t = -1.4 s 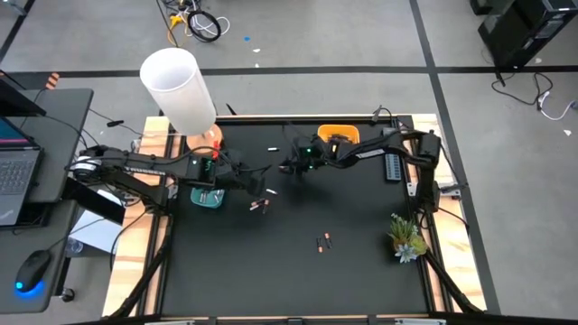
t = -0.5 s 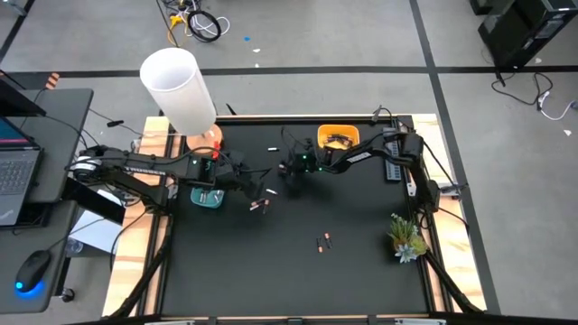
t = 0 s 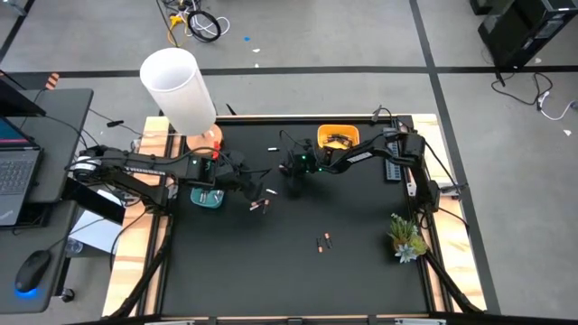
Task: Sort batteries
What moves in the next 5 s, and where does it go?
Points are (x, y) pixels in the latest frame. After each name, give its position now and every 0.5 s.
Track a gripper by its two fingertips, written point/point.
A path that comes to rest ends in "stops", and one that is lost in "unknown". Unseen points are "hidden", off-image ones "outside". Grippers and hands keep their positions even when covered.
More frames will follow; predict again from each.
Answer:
left gripper: (254, 200)/(261, 185) (257, 194)/(263, 179) (259, 187)/(265, 173) (261, 183)/(266, 169) (261, 183)/(266, 169) (260, 188)/(264, 173) (256, 200)/(259, 185) (256, 209)/(259, 193) stops
right gripper: (291, 191)/(297, 192) (310, 172)/(316, 174) (329, 153)/(335, 155) (339, 141)/(348, 145) (327, 154)/(339, 157) (316, 173)/(329, 176) (310, 196)/(323, 199) (325, 240)/(340, 245) (326, 249)/(341, 254) (322, 246)/(338, 250) (322, 244)/(335, 245)

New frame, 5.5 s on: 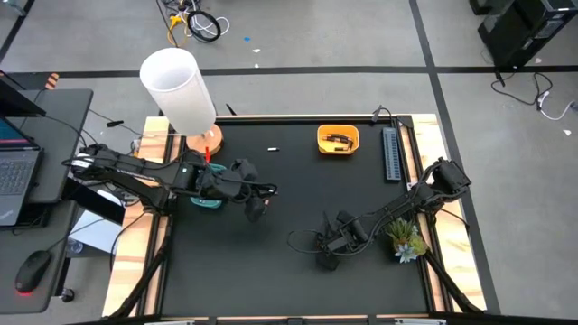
left gripper: (256, 211)/(258, 194) (256, 211)/(258, 194) (256, 210)/(259, 192) (258, 202)/(261, 185) (259, 200)/(262, 183) (259, 205)/(261, 189) (257, 211)/(259, 195) (255, 216)/(257, 200) stops
right gripper: (324, 243)/(331, 242) (325, 234)/(331, 234) (329, 194)/(335, 195) (338, 151)/(344, 152) (335, 152)/(344, 154) (328, 191)/(340, 194) (319, 232)/(333, 234) (314, 250)/(328, 251) (313, 249)/(326, 249) stops

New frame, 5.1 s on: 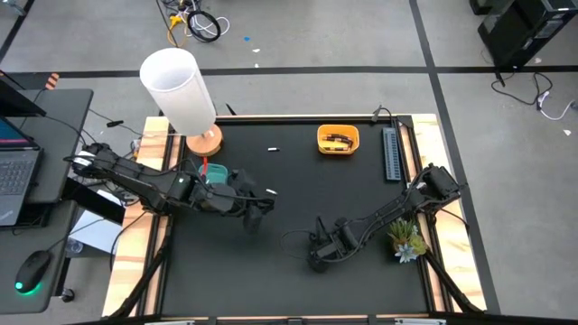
black and copper battery: hidden hidden hidden (294, 183) (283, 164) (276, 149) (278, 141) (279, 134) (278, 132) (277, 132) hidden
left gripper: (253, 216)/(256, 200) (253, 216)/(256, 200) (252, 216)/(255, 200) (255, 205)/(256, 187) (263, 171)/(265, 150) (271, 148)/(272, 127) (279, 144)/(277, 125) (284, 139)/(281, 125) (281, 135)/(280, 129) (272, 137)/(271, 132) (253, 148)/(253, 143)
right gripper: (315, 247)/(322, 246) (316, 247)/(322, 246) (314, 233)/(321, 233) (294, 186)/(295, 181) (282, 166)/(283, 162) (275, 151)/(276, 147) (277, 144)/(278, 139) (279, 138)/(279, 132) (277, 138)/(278, 131) stops

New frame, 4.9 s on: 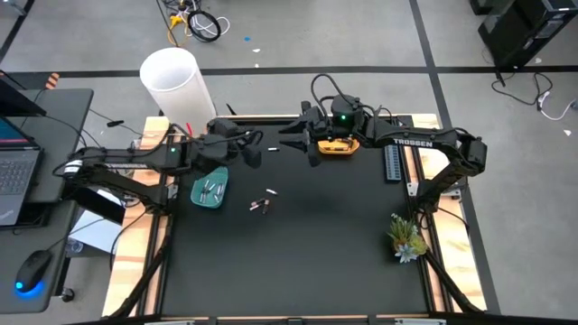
left gripper: (256, 142)/(256, 137) (250, 162)/(250, 157) (282, 145)/(280, 140) (295, 137)/(294, 133) (297, 135)/(295, 131) (299, 134)/(297, 129) (298, 135)/(295, 123) stops
right gripper: (278, 143)/(278, 132) (280, 145)/(279, 134) (286, 150)/(284, 140) (289, 150)/(288, 140) (291, 146)/(291, 134) (294, 142)/(294, 129) (293, 137)/(294, 130) (302, 135)/(303, 130) (322, 135)/(326, 131) (336, 139)/(341, 137) (339, 141)/(346, 140)

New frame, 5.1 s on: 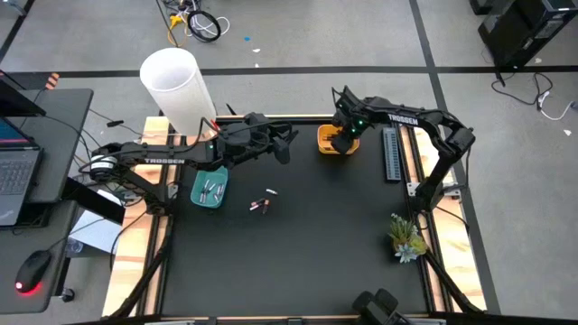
black and copper battery: (266, 207) (266, 207) (266, 207) (266, 207) (266, 207) (266, 207) (267, 207) (267, 208) (272, 205) (286, 194) (302, 170)
left gripper: (298, 134)/(293, 125) (294, 146)/(291, 133) (267, 197)/(272, 183) (263, 214)/(269, 199) (264, 214)/(266, 200) (270, 211)/(261, 200) (270, 211)/(263, 204) (270, 211)/(264, 206) (275, 209)/(269, 203) (287, 198)/(282, 192) (303, 174)/(298, 168)
right gripper: (339, 142)/(347, 141) (336, 142)/(349, 143) (321, 146)/(329, 144) (294, 158)/(294, 150) (290, 174)/(290, 165) (293, 170)/(293, 162) (296, 169)/(296, 160) (299, 163)/(299, 155) (300, 156)/(301, 148) (303, 147)/(303, 140) (313, 142)/(314, 135)

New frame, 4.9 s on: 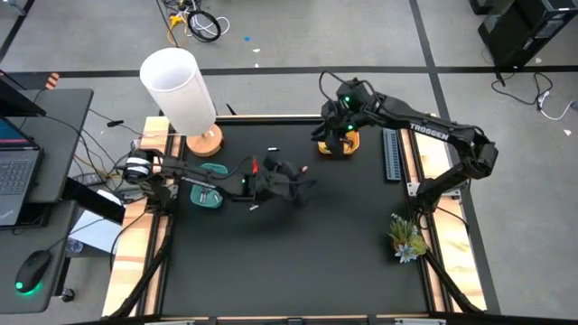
black and copper battery: (302, 172) (303, 162) (307, 153) (307, 145) (307, 144) (307, 143) (310, 143) (319, 144) hidden hidden hidden
left gripper: (303, 176)/(297, 171) (303, 166)/(299, 160) (305, 157)/(302, 151) (305, 150)/(303, 143) (305, 148)/(303, 142) (306, 149)/(301, 139) (308, 153)/(299, 137) (298, 162)/(290, 146) (282, 164)/(278, 149) (276, 165)/(274, 149) (272, 165)/(272, 149)
right gripper: (312, 140)/(312, 133) (321, 153)/(320, 144) (315, 154)/(313, 144) (309, 149)/(308, 141) (308, 147)/(307, 140) (307, 145)/(307, 140) (310, 145)/(309, 140) (319, 147)/(318, 141) (331, 144)/(333, 140) (333, 143)/(338, 139) (333, 143)/(340, 138)

